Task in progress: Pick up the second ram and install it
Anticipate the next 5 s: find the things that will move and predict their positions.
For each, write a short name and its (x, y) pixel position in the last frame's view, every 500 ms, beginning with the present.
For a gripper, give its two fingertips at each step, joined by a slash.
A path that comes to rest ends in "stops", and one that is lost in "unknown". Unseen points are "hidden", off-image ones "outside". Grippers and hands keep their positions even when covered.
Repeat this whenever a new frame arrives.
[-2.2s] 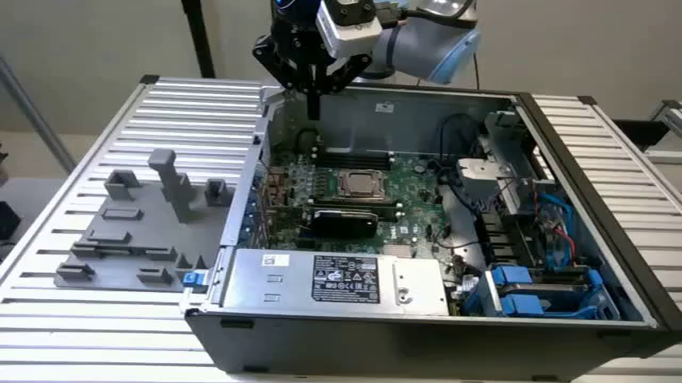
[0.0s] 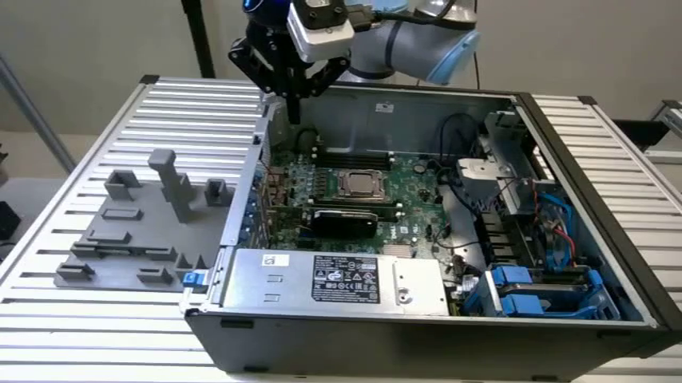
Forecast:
gripper: (295, 121)/(295, 121) (277, 124)/(277, 124) (257, 128)/(257, 128) (237, 132)/(237, 132) (216, 136)/(216, 136) (197, 139)/(197, 139) (178, 143)/(178, 143) (160, 148)/(160, 148) (142, 153)/(142, 153) (125, 157)/(125, 157) (109, 162)/(109, 162)

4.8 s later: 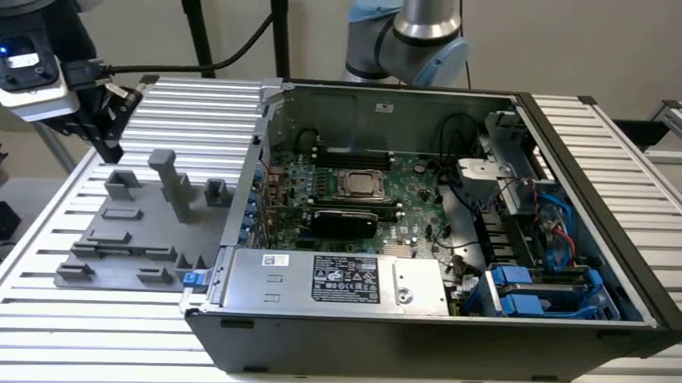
gripper: (115, 160)/(115, 160) (99, 165)/(99, 165) (95, 168)/(95, 168) (95, 168)/(95, 168) (95, 168)/(95, 168) (95, 168)/(95, 168) (95, 169)/(95, 169) stops

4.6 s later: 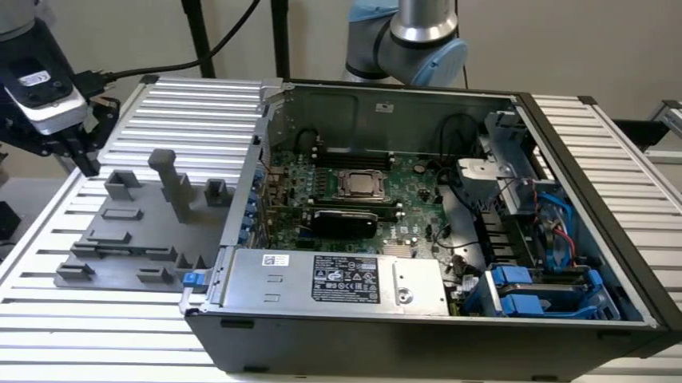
gripper: (95, 173)/(95, 173) (95, 174)/(95, 174) (95, 176)/(95, 176) (96, 178)/(96, 178) (96, 180)/(96, 180) (96, 181)/(96, 181) (96, 183)/(96, 183) (97, 185)/(97, 185) stops

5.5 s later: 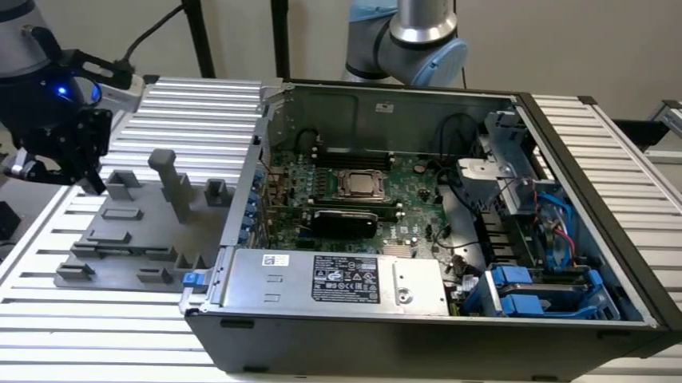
gripper: (98, 192)/(98, 192) (98, 194)/(98, 194) (99, 196)/(99, 196) (102, 201)/(102, 201) (108, 207)/(108, 207) (111, 211)/(111, 211) (113, 216)/(113, 216) (114, 223)/(114, 223) (123, 199)/(98, 249) (125, 203)/(101, 253) (126, 209)/(102, 260)

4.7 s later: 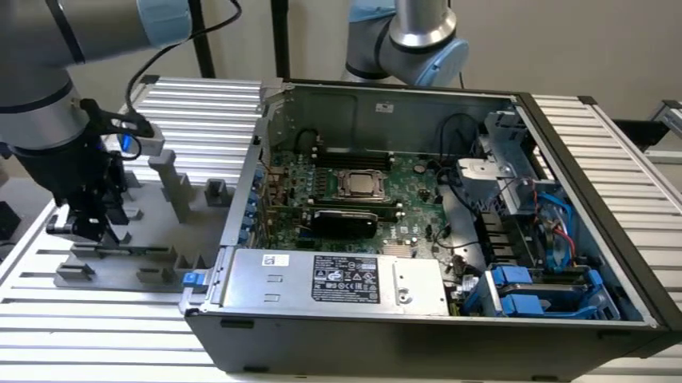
gripper: (126, 205)/(102, 256) (127, 211)/(103, 262) (129, 213)/(106, 264) (132, 215)/(110, 267) (134, 219)/(113, 270) (136, 222)/(116, 273) (136, 222)/(116, 273) (137, 223)/(116, 273) (130, 251)/(130, 251) stops

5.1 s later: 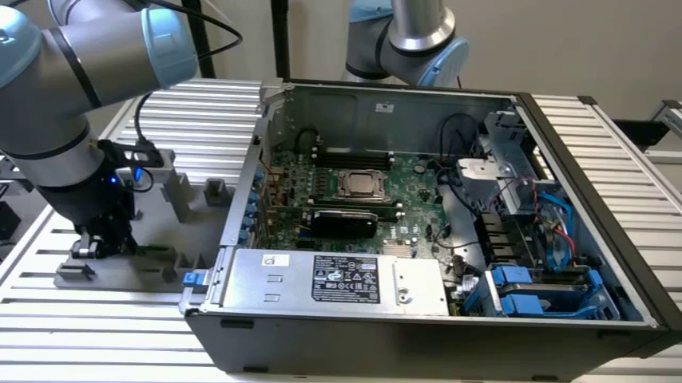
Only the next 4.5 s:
green RAM stick: (124, 250) (124, 250) (124, 250) (123, 250) (122, 249) (122, 248) (118, 243) (113, 234) (108, 226) (103, 217)
gripper: (131, 251)/(131, 251) (131, 251)/(131, 251) (131, 251)/(131, 251) (131, 251)/(131, 251) (131, 251)/(131, 251) (130, 250)/(130, 250) (127, 246)/(127, 246) (122, 238)/(122, 238) (115, 228)/(115, 228) (108, 218)/(108, 218)

